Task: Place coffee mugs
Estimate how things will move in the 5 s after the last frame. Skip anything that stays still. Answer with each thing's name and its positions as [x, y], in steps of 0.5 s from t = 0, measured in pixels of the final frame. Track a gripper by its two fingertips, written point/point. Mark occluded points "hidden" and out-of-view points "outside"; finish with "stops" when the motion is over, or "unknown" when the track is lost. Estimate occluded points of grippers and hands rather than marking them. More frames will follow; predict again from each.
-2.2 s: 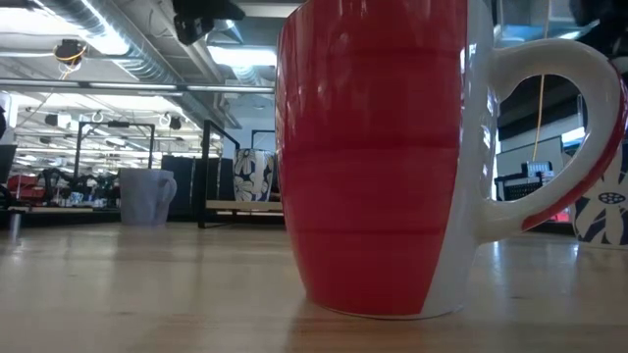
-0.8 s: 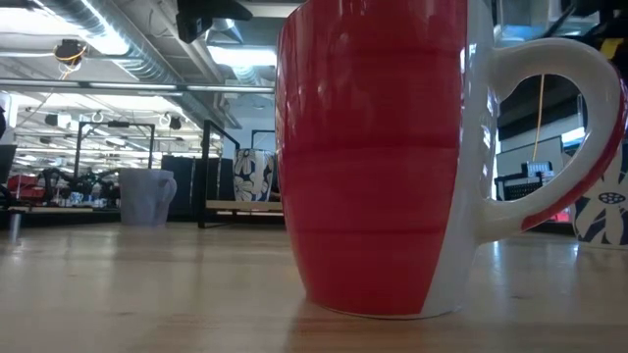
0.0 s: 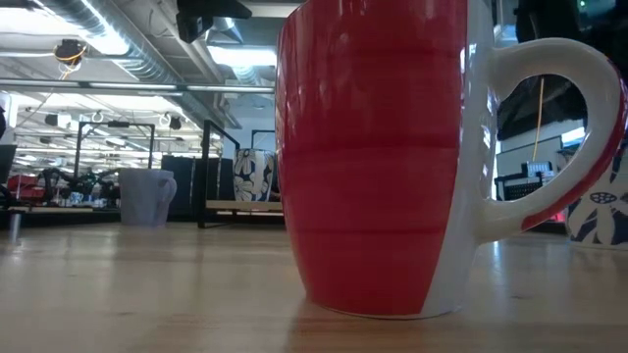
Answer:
navy and white floral mug: [603, 192] [561, 192] [518, 192] [518, 192] [513, 192] [488, 174] [463, 155] hidden hidden hidden hidden
robot's left gripper: [249, 14]/outside [245, 17]/[246, 0] outside outside outside outside outside outside stops
robot's right gripper: outside [617, 165]/[602, 169] [609, 155]/[600, 166] [585, 169]/[575, 173] [554, 168]/[553, 172] [552, 167]/[552, 169] [509, 118]/[510, 121] [403, 101]/[407, 102] [380, 117]/[385, 117] [385, 132]/[389, 132] [385, 149]/[390, 148]

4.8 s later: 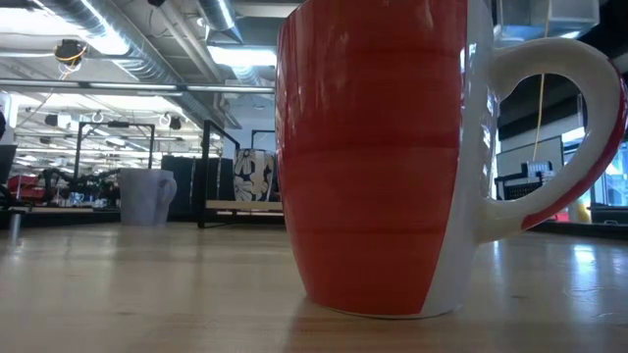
robot's right gripper: [381, 145]/[385, 145] [384, 150]/[389, 149] [389, 152]/[393, 152] [384, 152]/[388, 152] [381, 151]/[386, 152] [380, 155]/[389, 155] [383, 147]/[399, 146] [381, 116]/[395, 118] [372, 115]/[378, 115] [376, 144]/[379, 141] [381, 147]/[384, 143]

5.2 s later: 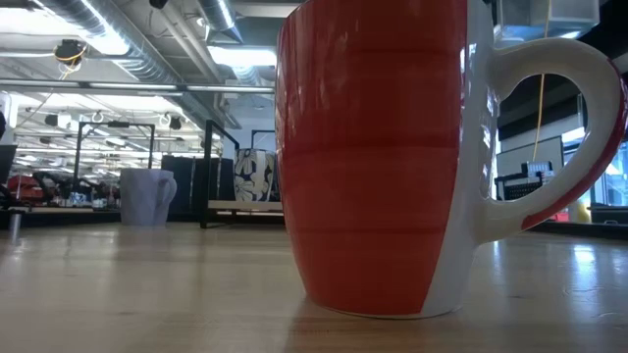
red and white mug: [410, 149] [410, 149] [410, 149] [410, 149] [410, 149] [410, 149] [400, 145] [361, 69] [369, 57] [384, 72] [393, 97]
robot's right gripper: [377, 145]/[380, 140] [366, 131]/[370, 128] outside outside outside [503, 59]/[498, 103] [479, 63]/[481, 74] [416, 15]/[421, 24] [400, 17]/[405, 22] [396, 49]/[400, 51] [406, 92]/[411, 93]

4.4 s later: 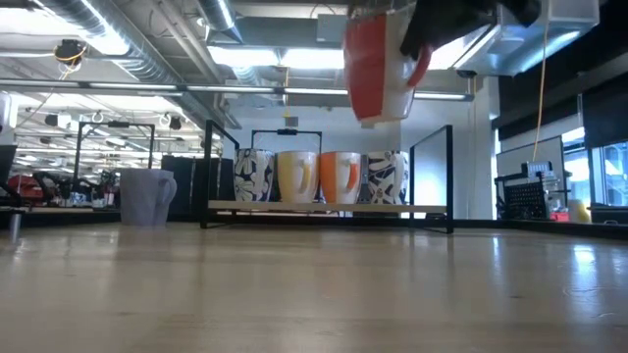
red and white mug: [383, 67] [391, 92] [399, 118] [403, 138] [402, 155] [403, 172] [405, 173] stops
robot's right gripper: [401, 40]/[406, 42] [403, 85]/[407, 85] [415, 112]/[419, 114] [412, 117]/[417, 118] [406, 131]/[411, 132] [405, 159]/[410, 161] [410, 161]/[414, 162] [406, 163]/[418, 164] [405, 157]/[424, 159] [411, 137]/[430, 139] [419, 95]/[443, 101]

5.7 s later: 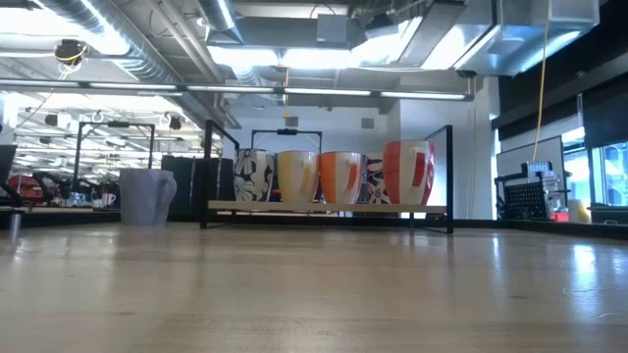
blue and white mug: hidden hidden hidden hidden [585, 141] [389, 135] [387, 176] [395, 176] [392, 184] stops
robot's right gripper: outside outside outside outside outside [423, 88]/[423, 88] [422, 131]/[422, 131] [432, 131]/[429, 131] [447, 98]/[422, 110] outside [438, 60]/[469, 89]

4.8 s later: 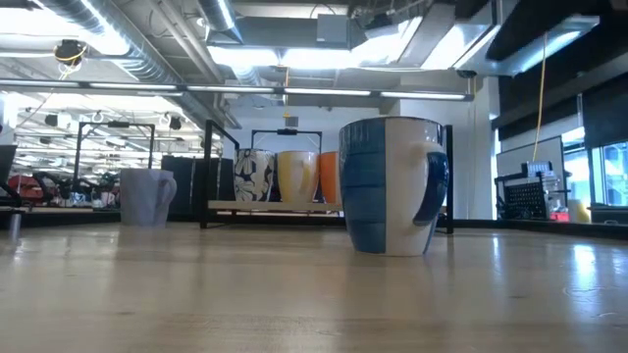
blue and white mug: [392, 184] [389, 185] [389, 185] [386, 186] [383, 188] [379, 189] [375, 189] [370, 189] [366, 169] [362, 148] [358, 155]
robot's right gripper: outside/[489, 28] [400, 136]/[432, 153] [387, 143]/[419, 159] [371, 159]/[397, 170] [401, 182]/[426, 190] [366, 156]/[408, 175] [374, 178]/[398, 184] [391, 183]/[396, 184] [388, 155]/[393, 156] [372, 143]/[377, 143] [363, 144]/[367, 144]

